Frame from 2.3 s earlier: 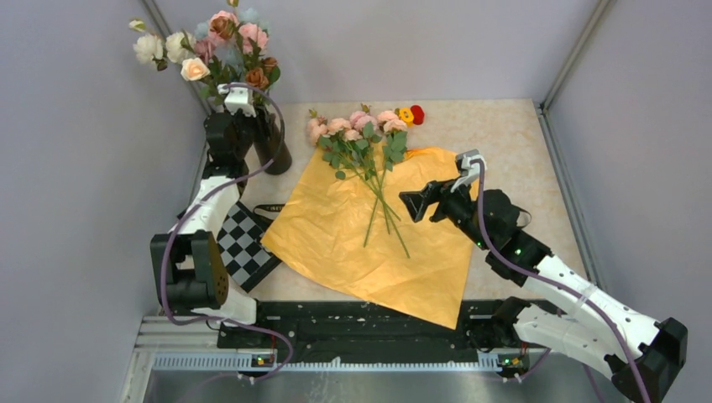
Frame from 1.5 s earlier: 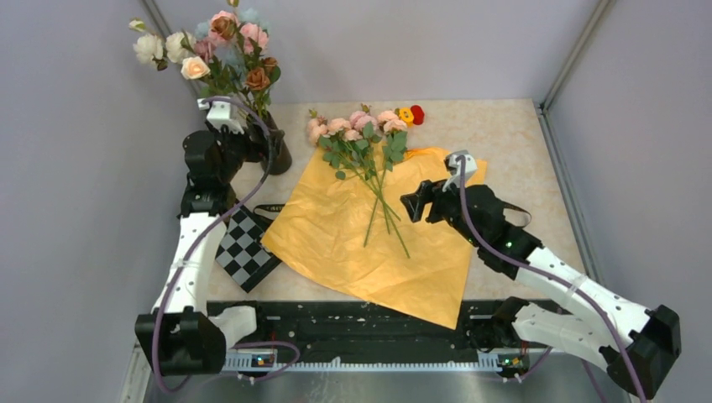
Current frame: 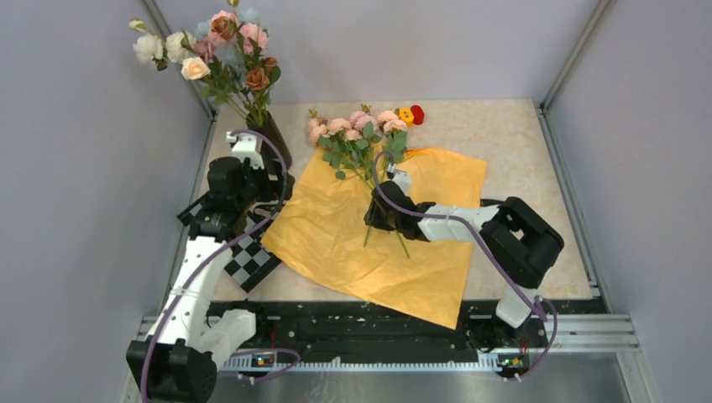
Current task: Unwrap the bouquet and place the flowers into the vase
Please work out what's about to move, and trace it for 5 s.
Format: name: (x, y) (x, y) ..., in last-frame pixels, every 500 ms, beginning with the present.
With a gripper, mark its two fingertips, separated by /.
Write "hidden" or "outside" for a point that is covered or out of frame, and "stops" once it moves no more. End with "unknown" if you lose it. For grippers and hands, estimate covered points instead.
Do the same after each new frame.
peach rose stem: (387, 163) (387, 163) (387, 163) (387, 164) (387, 163) (390, 158) (395, 143) (397, 112) (363, 91) (334, 85) (329, 85)
robot's left gripper: (263, 178)/(293, 178) (263, 180)/(293, 180) (262, 180)/(292, 181) (262, 180)/(292, 181) (261, 180)/(292, 180) (261, 180)/(292, 180) (271, 180)/(300, 180) (310, 166)/(330, 164) (345, 132)/(355, 132) (350, 118)/(356, 116) (344, 112)/(346, 111)
robot's right gripper: (365, 218)/(374, 219) (367, 220)/(374, 221) (367, 217)/(372, 218) (367, 216)/(369, 216) (374, 213)/(375, 213) (378, 203)/(379, 204) (390, 188)/(391, 188) (397, 177)/(398, 177) (381, 181)/(382, 181) (372, 192)/(373, 191) (373, 192)/(373, 192)

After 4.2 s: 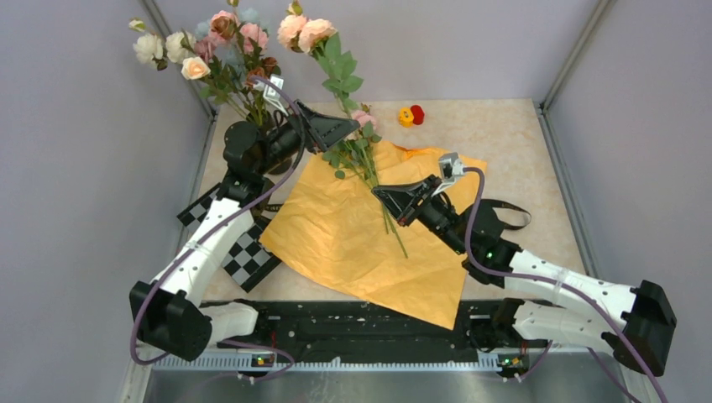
peach rose stem: (337, 85) (332, 85) (327, 85) (317, 84) (303, 84) (240, 59) (181, 43) (180, 44) (190, 47) (201, 51) (210, 58)
robot's left gripper: (349, 123)/(357, 121) (347, 115)/(351, 114) (345, 112)/(345, 112) (344, 114)/(345, 114) (316, 120)/(318, 121) (259, 81)/(261, 82) (206, 59)/(208, 59) (204, 54)/(206, 54) (217, 62)/(219, 62) (227, 70)/(229, 70) (237, 84)/(239, 84)
robot's right gripper: (374, 187)/(375, 187) (373, 191)/(374, 191) (373, 193)/(373, 193) (370, 197)/(381, 187) (385, 184)/(415, 174) (438, 166)/(468, 166) (445, 172)/(472, 174) (448, 170)/(475, 172) (449, 175)/(477, 176) stops

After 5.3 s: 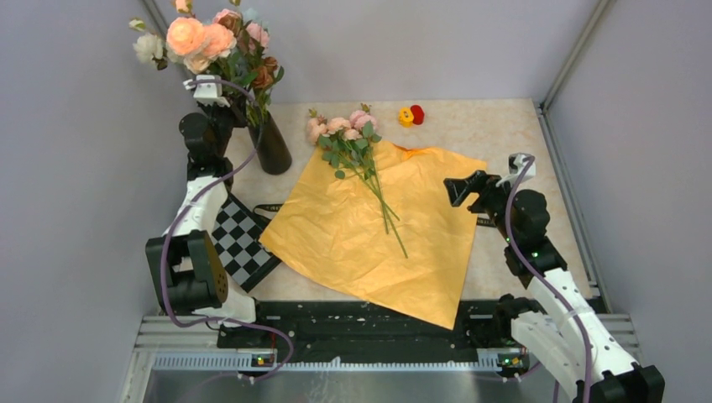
peach rose stem: (217, 65) (224, 71) (231, 81) (240, 92) (250, 99) stops
robot's left gripper: (242, 93)/(244, 93) (248, 103)/(250, 103) (247, 107)/(254, 108) (244, 112)/(261, 112) (240, 120)/(268, 119) (233, 140)/(263, 135) (232, 169)/(261, 158) (233, 173)/(264, 165) stops
robot's right gripper: (447, 179)/(473, 181) (447, 180)/(472, 182) (445, 183)/(470, 185) (444, 186)/(469, 187) (444, 187)/(468, 188) (443, 192)/(464, 193) (410, 205)/(425, 204) (383, 221)/(393, 221) (379, 222)/(386, 222) stops

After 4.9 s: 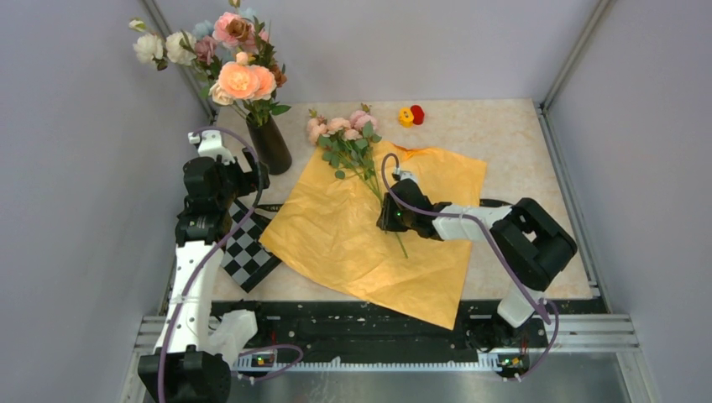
pink rose stem: (369, 159) (371, 158) (372, 157) (374, 156) (364, 121) (354, 85) (330, 76) (296, 89) (285, 94) (272, 95) (234, 92)
robot's left gripper: (234, 174)/(266, 166) (234, 174)/(266, 166) (233, 174)/(265, 166) (233, 174)/(265, 166) (237, 173)/(269, 167) (261, 165)/(290, 163) (300, 120)/(315, 125) (307, 92)/(310, 94) (298, 88)/(299, 89) (297, 92)/(297, 92) (255, 96)/(255, 97)
robot's right gripper: (378, 223)/(384, 223) (377, 222)/(381, 223) (376, 220)/(378, 221) (380, 219)/(380, 219) (379, 192)/(379, 192) (384, 176)/(384, 176) (360, 192)/(360, 192) (357, 206)/(357, 205) (357, 207)/(357, 207) (357, 205)/(363, 198) (378, 188)/(399, 173)

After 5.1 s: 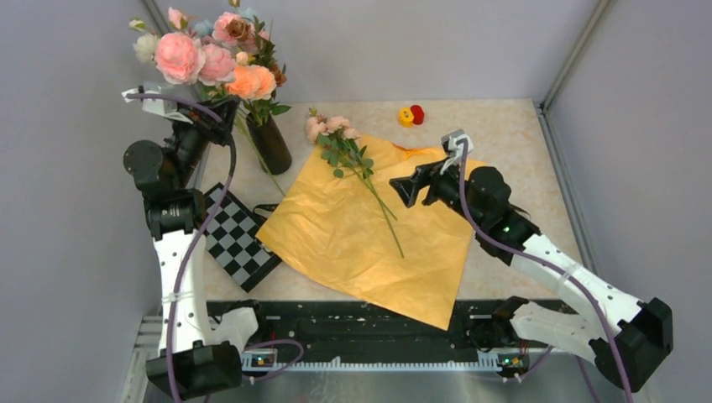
pink rose stem: (214, 90) (173, 83) (151, 75) (155, 65) (157, 59) (172, 62) (190, 68) (204, 76) (215, 84) (220, 93) (219, 100)
robot's left gripper: (235, 95)/(236, 95) (186, 86)/(187, 86) (172, 72)/(172, 71) (171, 56)/(171, 56) (176, 52)/(176, 52) (189, 59)/(190, 59) (209, 69)/(210, 69) (215, 75)/(215, 75) (228, 86)/(228, 86) (236, 95)/(237, 95) (235, 107)/(244, 106)
robot's right gripper: (391, 179)/(415, 167) (425, 172)/(451, 166) (429, 171)/(455, 164) (433, 174)/(459, 166) (433, 174)/(459, 166) (432, 177)/(458, 170) (431, 181)/(456, 173) (431, 182)/(455, 174) stops

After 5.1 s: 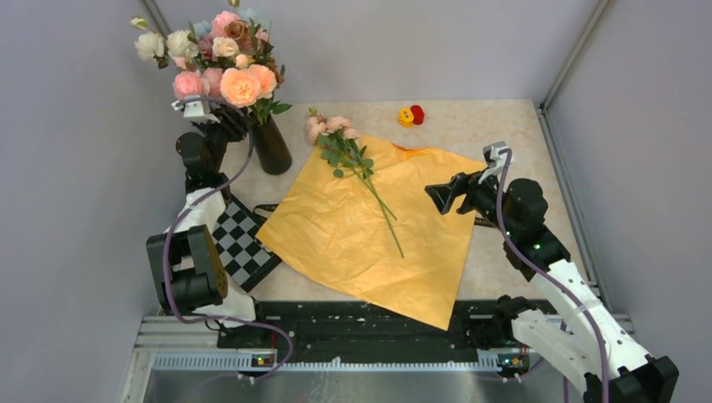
robot's left gripper: (233, 108)/(245, 107) (220, 119)/(248, 114) (209, 140)/(239, 128) (233, 166)/(261, 157) (237, 175)/(265, 165) (240, 177)/(268, 168) (244, 178)/(270, 168) (246, 178)/(272, 169) stops
robot's right gripper: (428, 185)/(452, 177) (428, 186)/(452, 178) (418, 201)/(438, 195) (393, 228)/(408, 224) (377, 217)/(387, 213) (380, 220)/(386, 219) (383, 217)/(389, 216) (384, 214)/(392, 211) (388, 210)/(394, 208) (387, 215)/(391, 213) (388, 212)/(388, 212)

